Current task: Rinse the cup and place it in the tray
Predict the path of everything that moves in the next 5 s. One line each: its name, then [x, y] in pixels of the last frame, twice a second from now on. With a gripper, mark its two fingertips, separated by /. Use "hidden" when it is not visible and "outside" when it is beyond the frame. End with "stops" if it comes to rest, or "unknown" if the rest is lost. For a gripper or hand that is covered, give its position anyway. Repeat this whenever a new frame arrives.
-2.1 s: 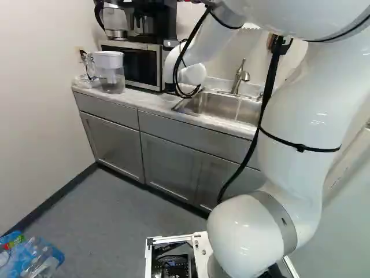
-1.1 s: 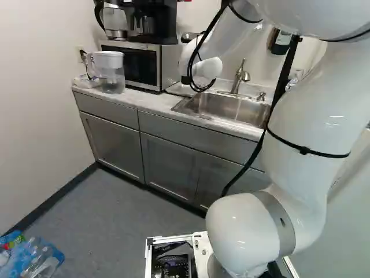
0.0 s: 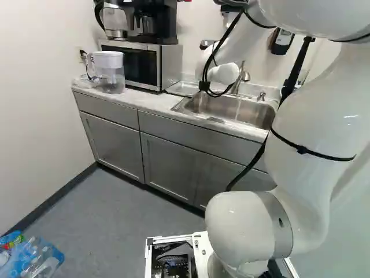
dark plastic cup: [205, 81] [212, 89] [220, 96] [228, 100] [234, 105] [237, 107] stops
black robot gripper: [199, 74]/[212, 76] [206, 82]/[220, 85] [214, 90]/[227, 92] [222, 94]/[235, 96] [228, 98]/[242, 101] [231, 100]/[245, 103] stops

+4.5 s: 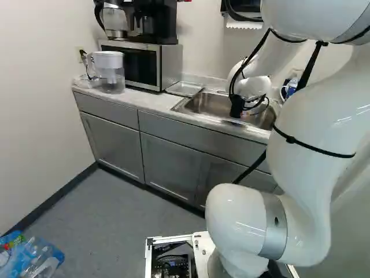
dark plastic cup: [237, 107] [237, 107] [237, 107] [237, 107] [237, 107] [237, 107] [237, 107] [237, 107] [237, 107] [233, 107] [226, 105]
black robot gripper: [231, 100]/[245, 103] [231, 100]/[245, 103] [231, 100]/[245, 103] [231, 100]/[245, 103] [231, 100]/[245, 103] [231, 100]/[245, 103] [231, 100]/[245, 103] [231, 100]/[245, 103] [231, 100]/[245, 103] [227, 100]/[241, 103] [220, 97]/[234, 100]

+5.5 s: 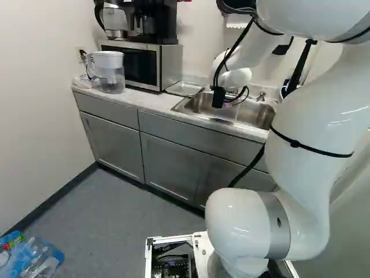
dark plastic cup: [219, 97] [218, 92] [219, 86] [219, 82] [220, 78] [219, 77] [217, 76] [216, 75] [214, 73] [214, 71] [214, 69]
black robot gripper: [213, 90]/[226, 93] [212, 84]/[225, 87] [213, 78]/[226, 81] [214, 74]/[227, 77] [214, 70]/[228, 73] [214, 69]/[227, 74] [214, 68]/[226, 76] [215, 66]/[224, 76] [215, 65]/[221, 76] [216, 64]/[220, 76] [218, 63]/[218, 75]

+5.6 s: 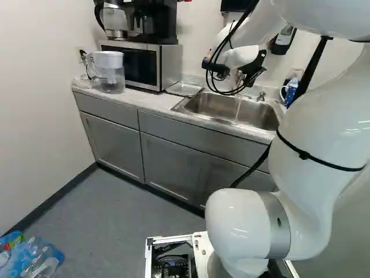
dark plastic cup: [213, 67] [213, 66] [213, 66] [213, 68] [213, 70] [214, 72] [214, 74] [216, 75] [218, 76] [220, 77] [215, 76]
black robot gripper: [220, 62]/[216, 75] [220, 62]/[216, 74] [220, 62]/[216, 74] [219, 62]/[217, 75] [217, 63]/[219, 76] [216, 64]/[221, 76] [214, 65]/[223, 76] [214, 67]/[225, 75] [214, 68]/[226, 74] [214, 69]/[228, 73] [209, 68]/[223, 71]

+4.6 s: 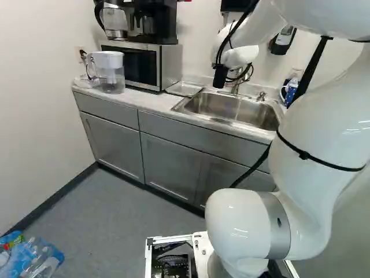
dark plastic cup: [220, 78] [213, 76] [206, 75] [198, 76] [191, 76] [189, 78] [189, 81] stops
black robot gripper: [214, 69]/[228, 72] [207, 68]/[221, 71] [199, 67]/[213, 70] [191, 68]/[205, 71] [185, 70]/[199, 72] [182, 72]/[196, 74] [182, 75]/[196, 77] [181, 74]/[198, 75] [180, 70]/[201, 72] [184, 65]/[206, 67] [190, 59]/[213, 62]

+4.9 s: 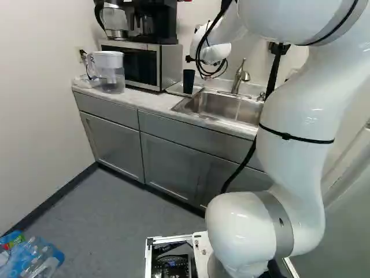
black robot gripper: [188, 60]/[211, 63] [196, 54]/[220, 57] [205, 48]/[228, 51] [212, 43]/[236, 46] [217, 43]/[241, 46] [220, 45]/[244, 48] [221, 47]/[245, 51] [220, 50]/[245, 54] [220, 53]/[245, 56] stops

